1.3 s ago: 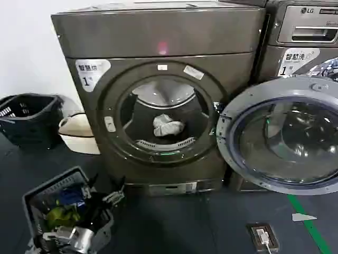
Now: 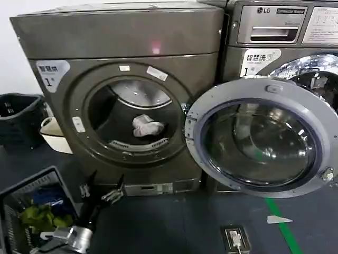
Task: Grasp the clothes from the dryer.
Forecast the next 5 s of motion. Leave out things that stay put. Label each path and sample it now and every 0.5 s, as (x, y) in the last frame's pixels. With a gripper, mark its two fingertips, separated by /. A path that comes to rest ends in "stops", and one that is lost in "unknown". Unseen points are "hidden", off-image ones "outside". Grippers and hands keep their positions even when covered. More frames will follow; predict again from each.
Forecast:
light gray cloth: (147, 126) (142, 128) (138, 129) (136, 133) (136, 140) (134, 147) (133, 154) (132, 160) (132, 164) stops
robot's left gripper: (99, 168)/(120, 170) (99, 167)/(120, 169) (98, 163)/(119, 165) (98, 162)/(119, 164) (98, 161)/(119, 163) (98, 161)/(119, 163) (97, 161)/(118, 162) (96, 160)/(117, 162) (96, 157)/(117, 158) (107, 132)/(125, 133) (131, 119)/(144, 126)

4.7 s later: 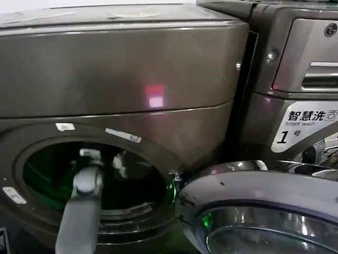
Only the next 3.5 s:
light gray cloth: (133, 165) (133, 165) (130, 167) (125, 169) (126, 167) (130, 160) (125, 146) (128, 152)
robot's left gripper: (115, 123)/(131, 126) (138, 126)/(148, 137) (130, 141)/(133, 155) (127, 157)/(127, 157) (127, 158)/(127, 158) (142, 139)/(142, 139) (136, 118)/(136, 118) (118, 119)/(118, 119)

